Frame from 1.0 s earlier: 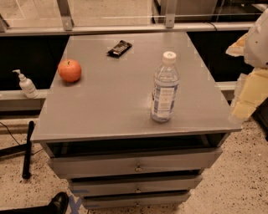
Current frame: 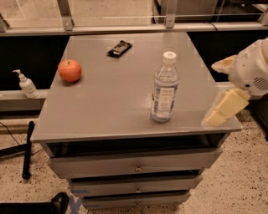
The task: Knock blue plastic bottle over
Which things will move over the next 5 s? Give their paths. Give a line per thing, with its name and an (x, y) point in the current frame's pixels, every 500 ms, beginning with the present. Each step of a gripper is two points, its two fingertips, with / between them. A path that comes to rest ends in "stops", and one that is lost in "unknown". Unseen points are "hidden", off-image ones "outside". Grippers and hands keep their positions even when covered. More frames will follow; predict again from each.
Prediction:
clear plastic bottle with blue label: (165, 89) (160, 85) (156, 82) (147, 78) (131, 71) (120, 82) (109, 93) (102, 100) (102, 99) (111, 97) (113, 97)
robot gripper with yellow fingers: (212, 66)/(204, 125) (188, 65)/(180, 108) (164, 63)/(156, 92) (142, 60)/(135, 78) (123, 54)/(118, 72) (109, 68)/(108, 86) (95, 82)/(99, 101) (86, 92)/(92, 110) (86, 91)/(92, 110) (107, 79)/(114, 112) (133, 70)/(139, 111)

